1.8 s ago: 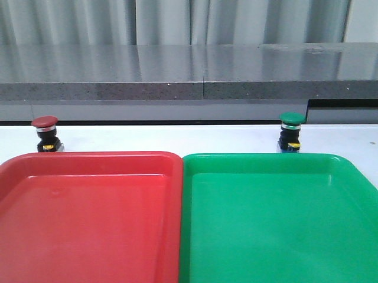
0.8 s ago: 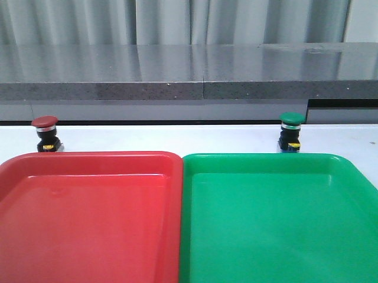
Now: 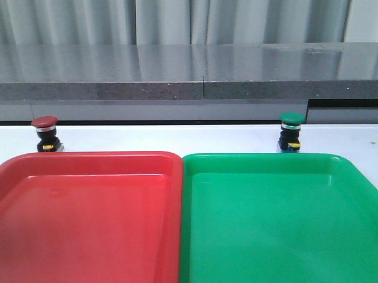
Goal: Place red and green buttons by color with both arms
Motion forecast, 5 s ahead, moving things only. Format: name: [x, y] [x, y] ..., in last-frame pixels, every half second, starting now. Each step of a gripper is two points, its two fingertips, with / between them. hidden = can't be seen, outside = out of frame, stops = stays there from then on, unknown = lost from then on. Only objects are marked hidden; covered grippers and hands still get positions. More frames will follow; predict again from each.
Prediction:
red push button: [47, 137] [47, 137] [47, 137] [48, 137] [47, 109] [60, 108] [72, 154] [75, 171] [75, 176] stops
robot's left gripper: outside outside/[19, 62] [38, 110]/[77, 107] [49, 141]/[77, 139] [54, 121]/[71, 119] [63, 92]/[82, 90] [87, 154]/[106, 151] [80, 179]/[100, 176] [68, 186]/[111, 178] [26, 50]/[72, 36] outside

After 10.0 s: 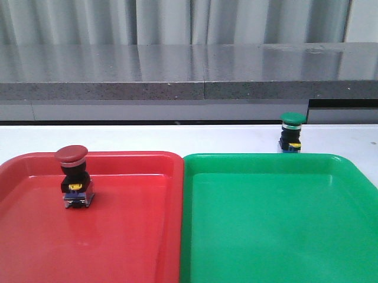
green push button: [291, 134] [291, 134] [291, 134] [291, 134] [292, 135] [295, 117] [292, 117] [285, 144] [281, 170] stops
robot's right gripper: outside outside [316, 64]/[361, 69] [274, 102]/[310, 105] [270, 132]/[303, 134] [277, 130]/[298, 131] [269, 92]/[293, 94] [264, 156]/[289, 157] [259, 167]/[284, 168] [252, 175]/[295, 177] [263, 77]/[307, 79]

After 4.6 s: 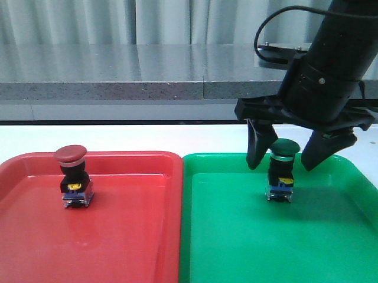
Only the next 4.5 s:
robot's right gripper: [252, 170]/[295, 173] [272, 51]/[317, 52] [366, 23]/outside outside outside outside outside stops

